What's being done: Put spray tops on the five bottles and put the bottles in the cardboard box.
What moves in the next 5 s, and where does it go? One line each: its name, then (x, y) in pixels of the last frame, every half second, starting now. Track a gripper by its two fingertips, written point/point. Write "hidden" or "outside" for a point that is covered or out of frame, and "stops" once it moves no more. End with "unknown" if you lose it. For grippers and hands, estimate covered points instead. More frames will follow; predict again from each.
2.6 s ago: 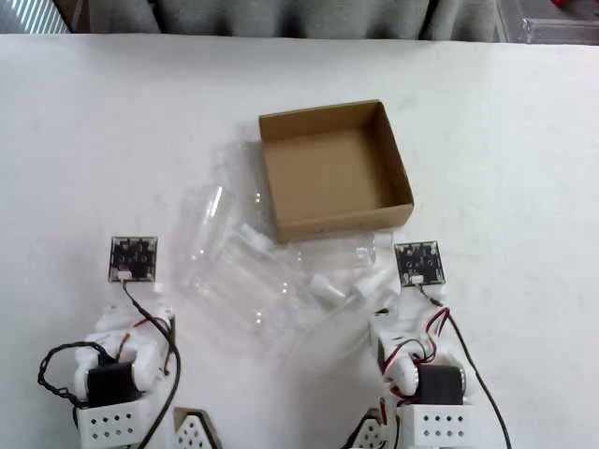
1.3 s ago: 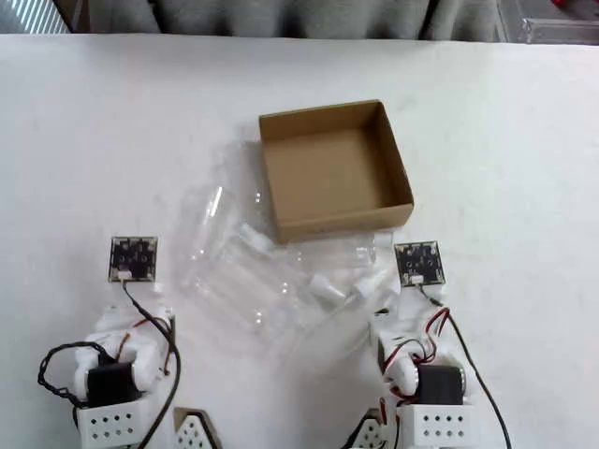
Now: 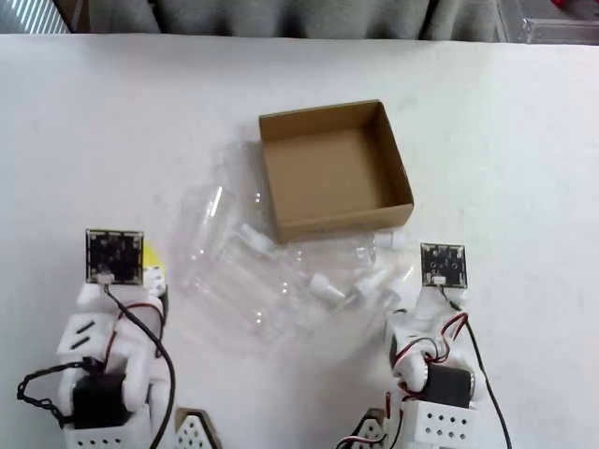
clear plastic bottle: (203, 231) (203, 231) (203, 231) (154, 234) (106, 237) (85, 240) (83, 242) (82, 243) (82, 243) (74, 243) (46, 230)
left gripper: (120, 238)/(142, 236) (128, 205)/(159, 210) (180, 208)/(222, 208) (135, 211)/(177, 204) (90, 214)/(132, 201) (76, 222)/(115, 209) (83, 234)/(117, 225) (96, 253)/(123, 248) (107, 269)/(128, 266) (78, 278)/(98, 270) outside

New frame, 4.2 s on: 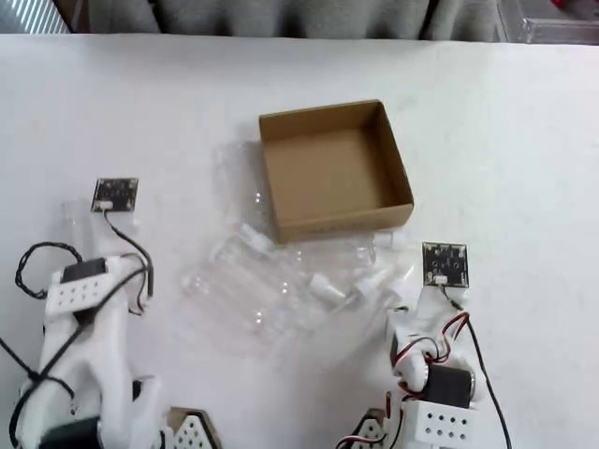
clear plastic bottle: (82, 243) (69, 243) (31, 221) (3, 198) (4, 197) (7, 195) (15, 204) (28, 224) (46, 248) (58, 261) (71, 275)
left gripper: (109, 272)/(128, 268) (57, 283)/(78, 270) outside outside outside (0, 199)/(13, 174) (1, 208)/(21, 182) (12, 223)/(37, 197) (26, 241)/(51, 216) (15, 252)/(38, 228) (4, 263)/(26, 239)

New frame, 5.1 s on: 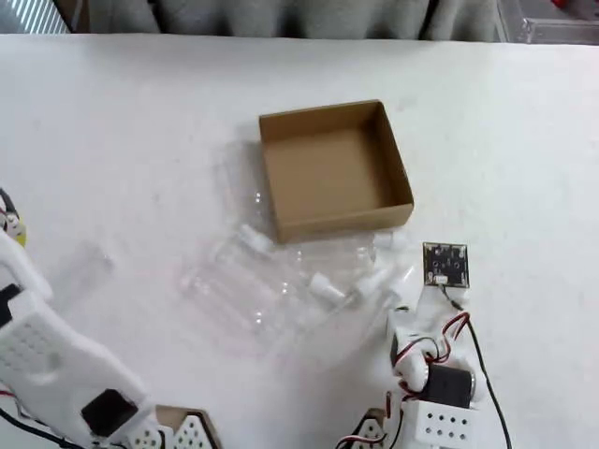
clear plastic bottle: (73, 278) (73, 278) (73, 278) (73, 278) (62, 266) (51, 254) (40, 239) (30, 196) (26, 179) (30, 185) (34, 192)
left gripper: (2, 265)/(23, 241) (11, 285)/(34, 263) (15, 297)/(39, 275) (18, 303)/(39, 283) outside outside outside (0, 246)/(13, 227) (0, 216)/(9, 185) (0, 204)/(8, 163) (0, 214)/(12, 172)

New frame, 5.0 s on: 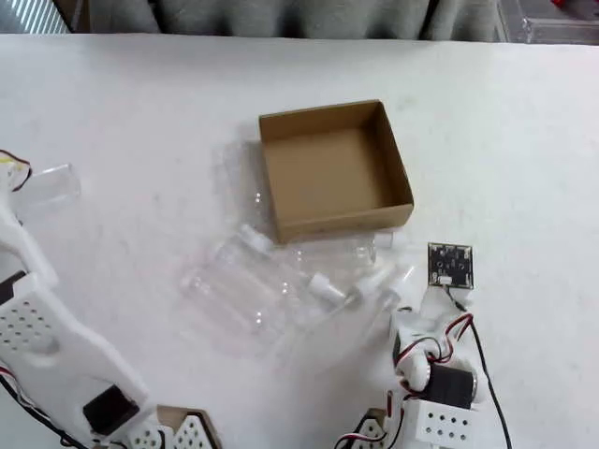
clear plastic bottle: (34, 192) (35, 194) (41, 202) (80, 196) (128, 198) (152, 202) (158, 204) (155, 198) stops
left gripper: (0, 214)/(12, 172) (5, 217)/(24, 176) (13, 217)/(40, 183) (60, 206)/(97, 181) (109, 203)/(150, 190) (133, 201)/(176, 195) (138, 199)/(182, 196) (133, 192)/(176, 187) (132, 189)/(177, 182) (128, 188)/(172, 174) (127, 188)/(170, 172)
right gripper: (428, 283)/(438, 285) (428, 283)/(438, 285) (428, 283)/(438, 285) (428, 283)/(438, 285) (428, 283)/(438, 285) (428, 283)/(438, 285) (428, 283)/(438, 285) (428, 283)/(438, 285) (434, 287)/(446, 290) (445, 281)/(458, 284) (436, 276)/(452, 280)

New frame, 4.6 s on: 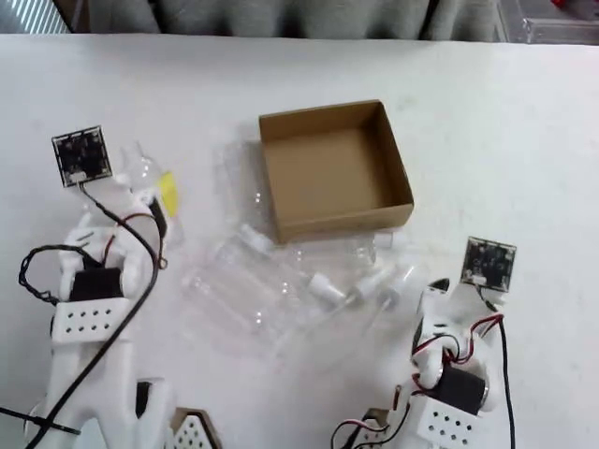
clear plastic bottle: (153, 197) (152, 197) (151, 197) (151, 197) (151, 197) (151, 197) (153, 197) (158, 199) (187, 206) (216, 214) (239, 222)
white spray top with tube: (395, 289) (395, 289) (395, 289) (395, 289) (395, 289) (395, 289) (395, 289) (394, 277) (385, 214) (375, 151) (353, 96)
left gripper: (127, 188)/(170, 172) (127, 188)/(170, 172) (126, 188)/(169, 172) (125, 188)/(168, 172) (125, 188)/(168, 172) (126, 188)/(169, 172) (127, 188)/(170, 171) (134, 189)/(178, 174) (169, 192)/(214, 188) (203, 196)/(250, 202) (230, 200)/(278, 215)
right gripper: (447, 279)/(461, 283) (433, 276)/(450, 280) (419, 273)/(439, 277) (404, 270)/(429, 274) (393, 278)/(425, 282) (390, 278)/(423, 284) (388, 282)/(417, 288) (384, 270)/(409, 275) (372, 201)/(404, 203) (359, 133)/(399, 131) (334, 75)/(380, 68)

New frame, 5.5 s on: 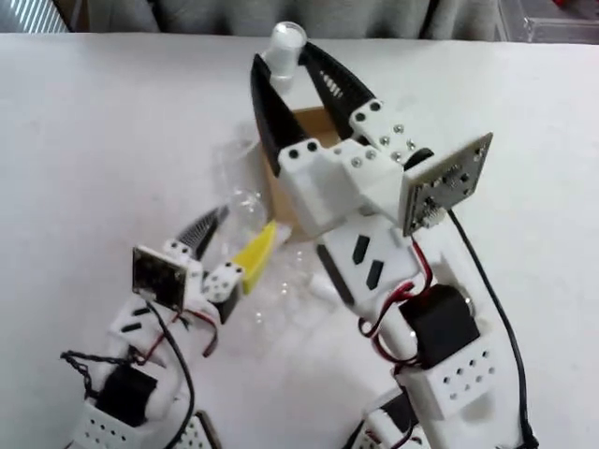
clear plastic bottle: (237, 232) (229, 223) stops
white spray top with tube: (280, 72) (281, 85) (279, 83) (269, 85) (259, 86) (251, 93) (245, 102) (237, 119) (222, 167) stops
left gripper: (226, 206)/(274, 221) (212, 195)/(261, 206) stops
right gripper: (257, 54)/(304, 44) (258, 67)/(303, 57) (256, 66)/(301, 55) (246, 68)/(290, 56) (235, 70)/(278, 57) (228, 76)/(268, 63) (223, 87)/(260, 74) (216, 105)/(251, 90) (201, 154)/(238, 127) (213, 133)/(251, 109) (223, 90)/(238, 83)

